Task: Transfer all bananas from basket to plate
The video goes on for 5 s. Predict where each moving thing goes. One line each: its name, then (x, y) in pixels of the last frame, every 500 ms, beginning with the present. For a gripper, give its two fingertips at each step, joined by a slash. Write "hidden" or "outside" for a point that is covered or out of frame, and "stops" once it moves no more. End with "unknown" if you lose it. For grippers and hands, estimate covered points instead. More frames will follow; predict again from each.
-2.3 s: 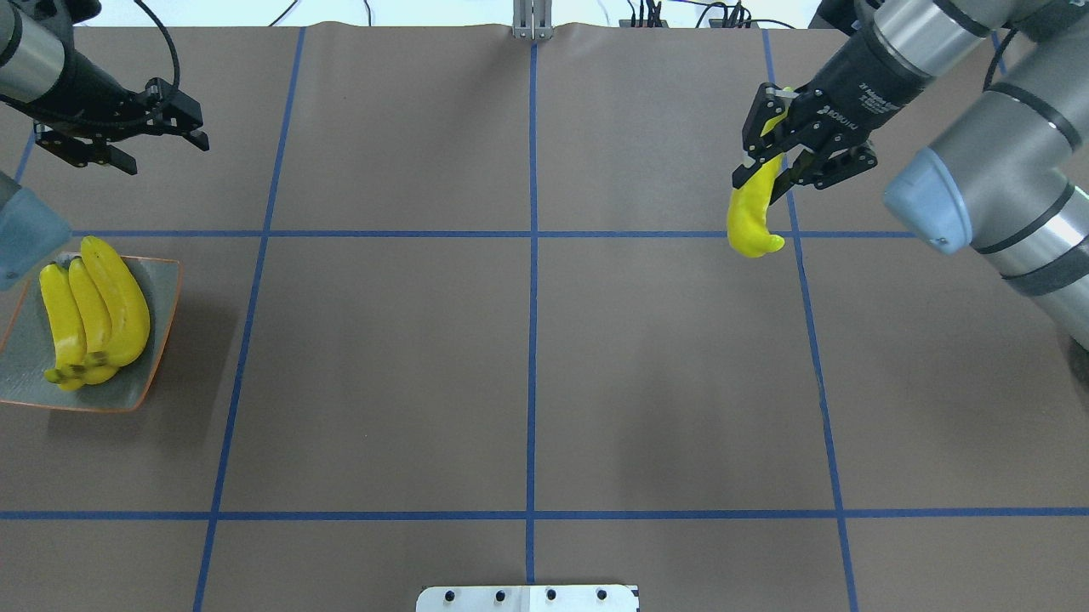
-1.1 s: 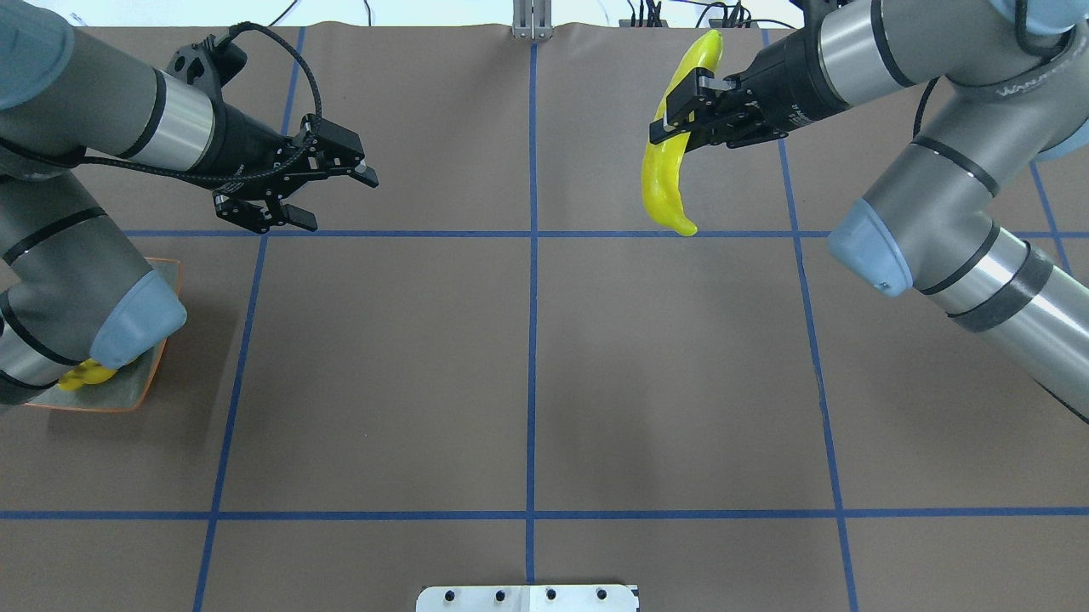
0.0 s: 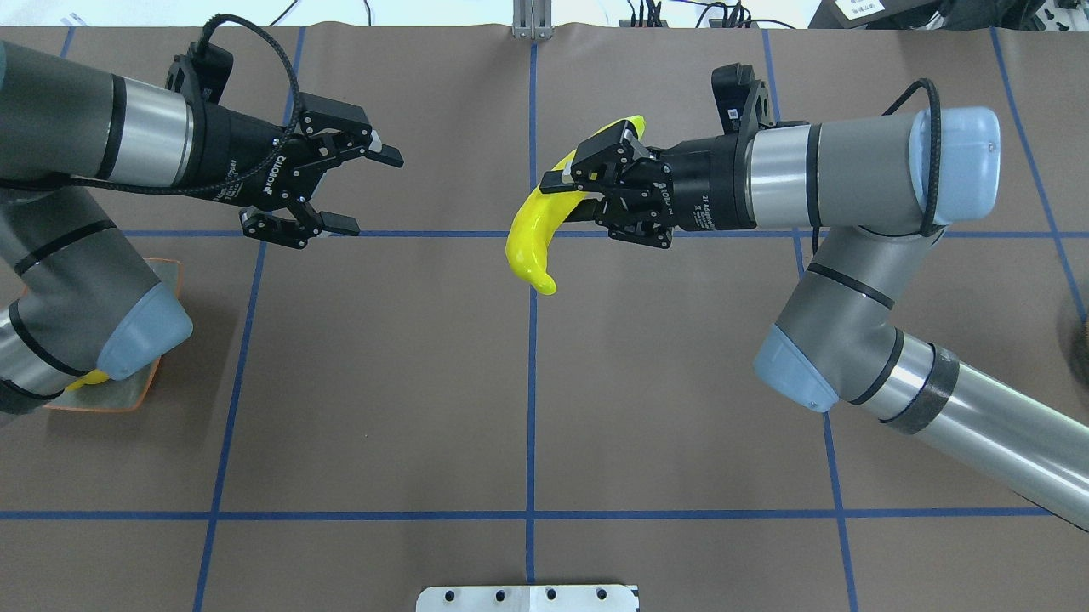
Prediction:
yellow banana: (556, 199) (540, 226) (537, 220) (535, 208) (535, 200) (539, 197) (542, 201) (546, 218) (555, 230) (552, 237) (549, 243)
robot's left gripper: (359, 224)/(400, 162) (381, 219)/(407, 136) (419, 222)/(429, 126) (445, 242)/(450, 144) (474, 277)/(479, 180) (482, 277)/(484, 178) (502, 286)/(498, 188) (507, 280)/(500, 182) (508, 283)/(502, 188) (519, 293)/(513, 198) (524, 294)/(519, 199)
robot's right gripper: (544, 185)/(560, 209) (541, 200)/(554, 229) (528, 200)/(537, 232) (530, 184)/(537, 217) (531, 175)/(537, 209) (533, 175)/(538, 209) (533, 173)/(536, 209) (538, 198)/(539, 234) (548, 206)/(548, 242) (546, 211)/(546, 246) (541, 220)/(542, 254)

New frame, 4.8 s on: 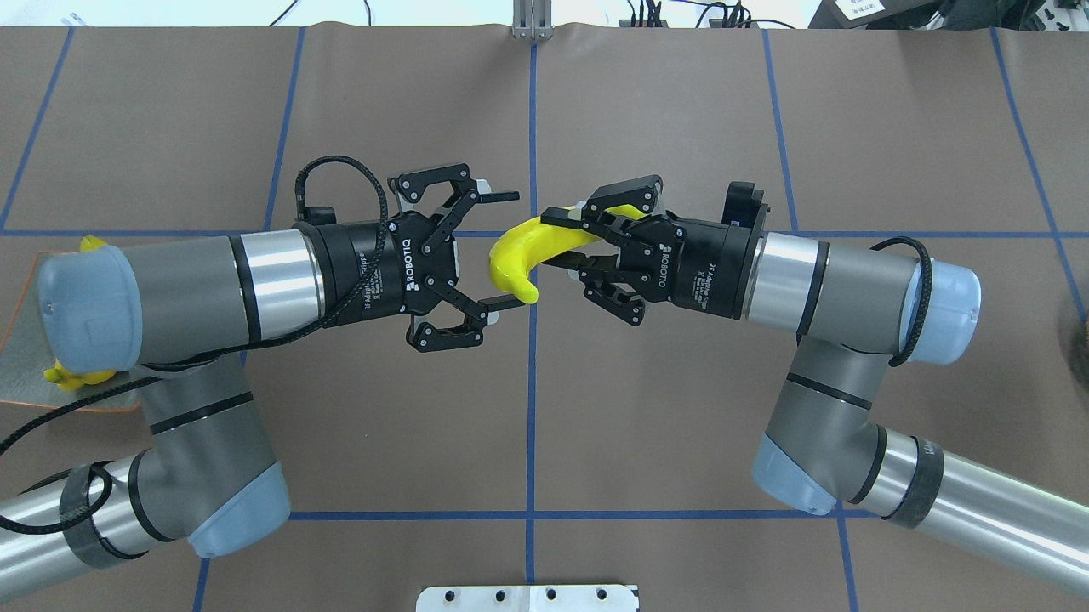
yellow banana: (550, 241) (548, 245) (547, 249) (548, 250) (550, 253) (554, 253) (473, 245) (381, 236) (239, 254) (113, 260) (68, 260)
robot's left gripper: (522, 294)/(517, 199) (527, 292)/(523, 202) (535, 276)/(533, 223) (536, 272)/(535, 230) (536, 273)/(535, 234) (533, 275)/(532, 236) (493, 258)/(492, 221) (378, 244)/(385, 211) (217, 262)/(228, 239) (80, 264)/(91, 248) (33, 268)/(45, 251)
robot's right gripper: (543, 217)/(544, 252) (539, 222)/(540, 257) (539, 223)/(539, 257) (540, 225)/(540, 259) (548, 208)/(549, 274) (563, 205)/(564, 283) (613, 184)/(622, 253) (659, 166)/(692, 212) (712, 156)/(761, 184) (766, 161)/(823, 172) (775, 167)/(835, 175)

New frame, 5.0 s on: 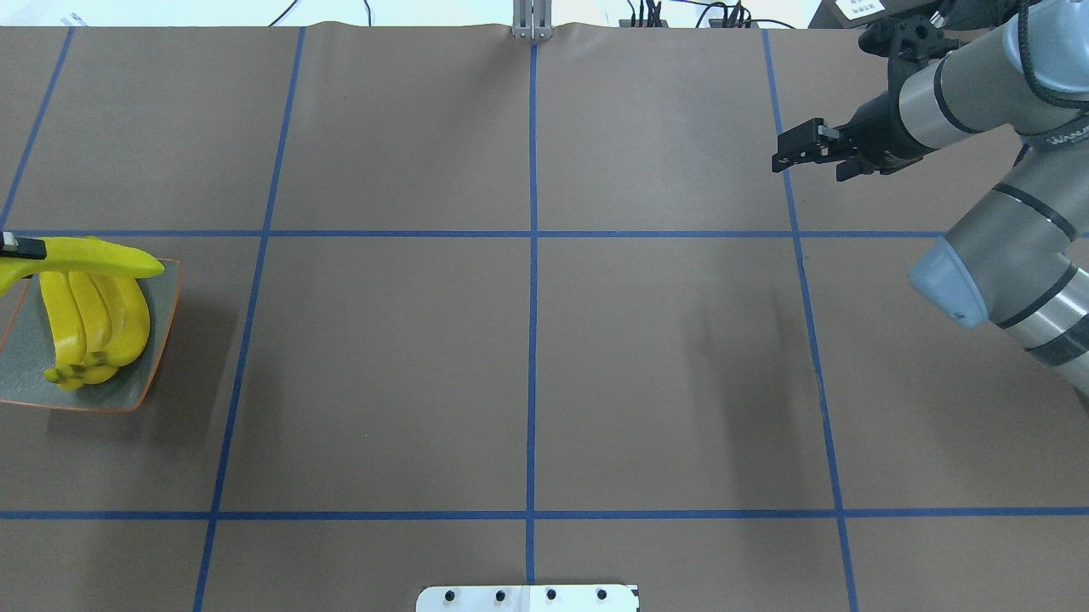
yellow banana: (68, 258) (60, 275) (52, 281) (46, 287) (49, 288) (52, 288) (54, 289) (51, 292) (51, 298) (81, 328) (77, 330)
robot's left gripper: (34, 267)/(46, 251) (22, 285)/(31, 264) (11, 293)/(19, 270) (6, 301)/(14, 277) (2, 315)/(8, 291) (8, 311)/(13, 285) (17, 301)/(21, 275) (15, 304)/(19, 278) (11, 310)/(16, 283) outside/(6, 289) outside

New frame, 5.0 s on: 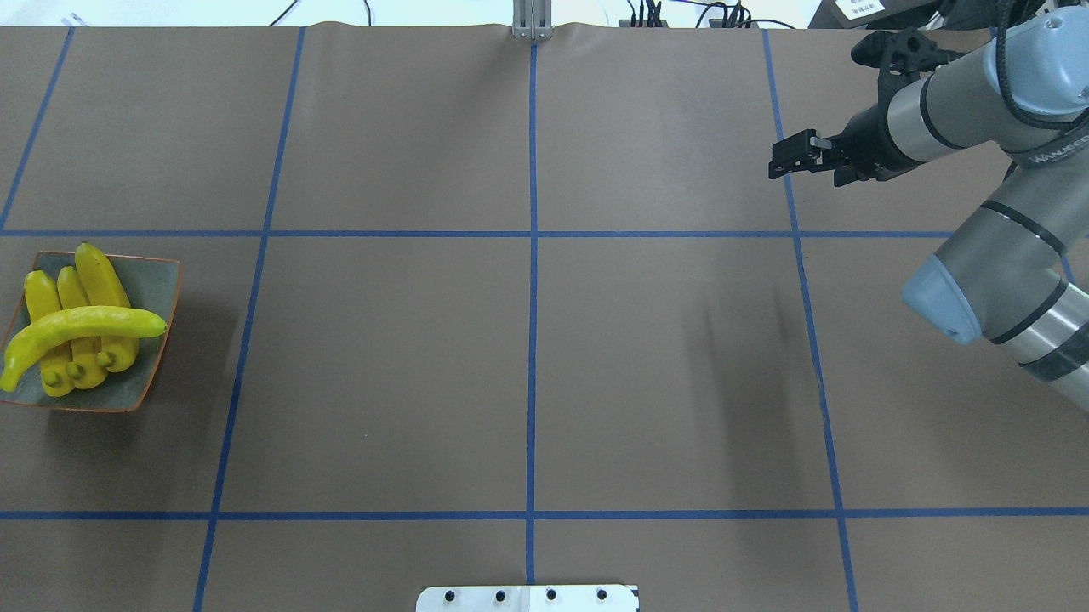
robot's right gripper: (772, 173)/(832, 180) (776, 173)/(837, 179) (831, 163)/(896, 161) (898, 157)/(968, 148) (965, 167)/(1037, 155) (1035, 186)/outside outside outside outside outside outside

